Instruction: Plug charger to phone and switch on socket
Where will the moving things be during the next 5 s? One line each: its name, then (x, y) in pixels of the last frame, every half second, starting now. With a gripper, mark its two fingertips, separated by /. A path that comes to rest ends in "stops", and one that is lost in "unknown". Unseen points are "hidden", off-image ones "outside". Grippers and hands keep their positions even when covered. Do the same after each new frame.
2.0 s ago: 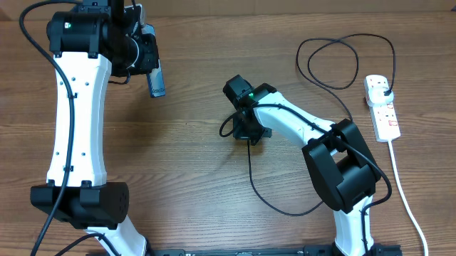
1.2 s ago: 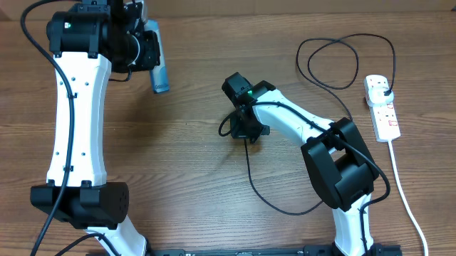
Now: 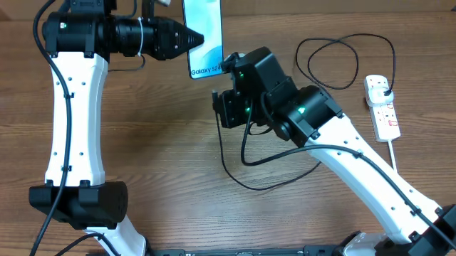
Galaxy smartphone: (204, 34) (207, 38) (208, 39) (209, 40) (209, 41) (209, 41) (196, 44) (175, 49) (152, 56) stops
black charger cable plug: (214, 97) (214, 94) (214, 92) (213, 91) (213, 91) (212, 92) (205, 100) (203, 102) stops
robot's left gripper: (201, 38)/(201, 39) (204, 43)/(204, 43) (206, 43)/(206, 43) (206, 44)/(206, 44) (206, 45)/(206, 45) (206, 45)/(206, 45) (198, 46)/(199, 46) (157, 55)/(158, 55) (151, 60)/(152, 59) stops
robot's right gripper: (217, 105)/(217, 105) (217, 103)/(217, 103) (216, 103)/(216, 103) (215, 101)/(215, 101) (215, 101)/(215, 101) (214, 101)/(214, 101) (220, 108)/(220, 108) (209, 117)/(232, 113) (195, 92)/(216, 88) (202, 100)/(217, 97) (199, 109)/(211, 107)

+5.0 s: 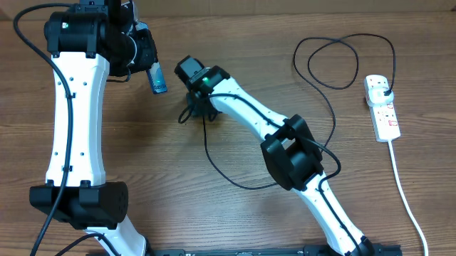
black charger cable plug: (203, 105) (204, 110) (212, 124) (219, 135) (218, 135) (218, 134) stops
robot's right gripper: (199, 109)/(211, 107) (207, 114)/(208, 114) (221, 140)/(221, 140) (216, 147)/(228, 144) (215, 143)/(223, 141) (215, 140)/(224, 137) (223, 134)/(231, 131) (210, 130)/(234, 124) (216, 135)/(232, 131) (219, 134)/(228, 132) (221, 134)/(224, 133)

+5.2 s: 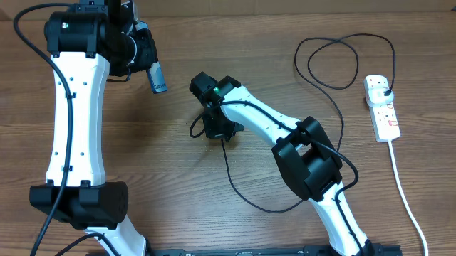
Galaxy smartphone: (151, 58) (151, 58) (151, 58) (152, 57) (173, 51) (180, 22) (185, 20) (191, 26) (197, 32) stops
black charger cable plug: (221, 132) (222, 133) (221, 133) (220, 133) (212, 130) (205, 103) (203, 94) (202, 90) (202, 86) stops
robot's left gripper: (150, 61)/(151, 61) (150, 61)/(151, 61) (150, 61)/(151, 61) (150, 61)/(151, 61) (171, 55)/(172, 55) (180, 24)/(181, 24) (177, 25)/(178, 25) (188, 32)/(189, 32) (195, 36)/(195, 36) stops
robot's right gripper: (221, 134)/(224, 133) (222, 135)/(226, 134) (222, 135)/(224, 135) (223, 135)/(223, 135) (216, 134)/(216, 134) (208, 104)/(208, 104) (207, 102)/(207, 102) (207, 96)/(207, 96) stops

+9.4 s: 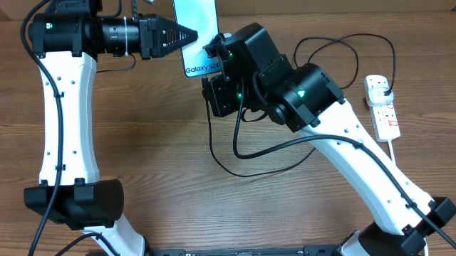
robot's right gripper: (208, 92)/(208, 92) (208, 92)/(208, 92) (207, 93)/(207, 93) (207, 93)/(207, 93) (204, 88)/(207, 86) (205, 101)/(221, 95) (202, 100)/(213, 96) (202, 97)/(209, 94) (205, 98)/(209, 97) stops

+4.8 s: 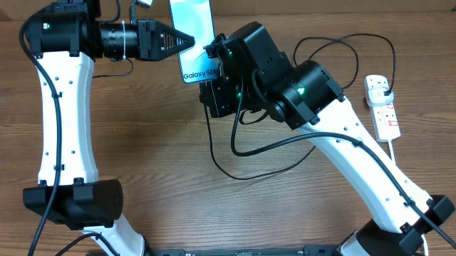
Galaxy smartphone: (192, 36) (192, 37) (191, 38) (191, 41) (188, 50) (191, 70) (201, 95) (210, 120) (214, 129) (214, 134) (213, 134)
black charger cable plug: (202, 87) (202, 88) (201, 89) (200, 91) (192, 98) (194, 114) (203, 133) (213, 153) (216, 161) stops
robot's left gripper: (192, 40)/(192, 40) (192, 43)/(192, 43) (192, 43)/(192, 43) (190, 43)/(191, 43) (187, 50)/(188, 50) (195, 85)/(196, 85) (202, 114)/(203, 114) (208, 126)/(209, 126) (211, 131)/(212, 131) (204, 137)/(213, 134) (193, 140)/(217, 131)
robot's right gripper: (206, 97)/(206, 97) (205, 98)/(205, 98) (204, 97)/(204, 97) (203, 96)/(204, 96) (196, 100)/(216, 94) (227, 94)/(263, 92) (264, 88)/(300, 92) (263, 92)/(299, 95) (263, 95)/(299, 99) (264, 96)/(299, 99) (277, 92)/(314, 97)

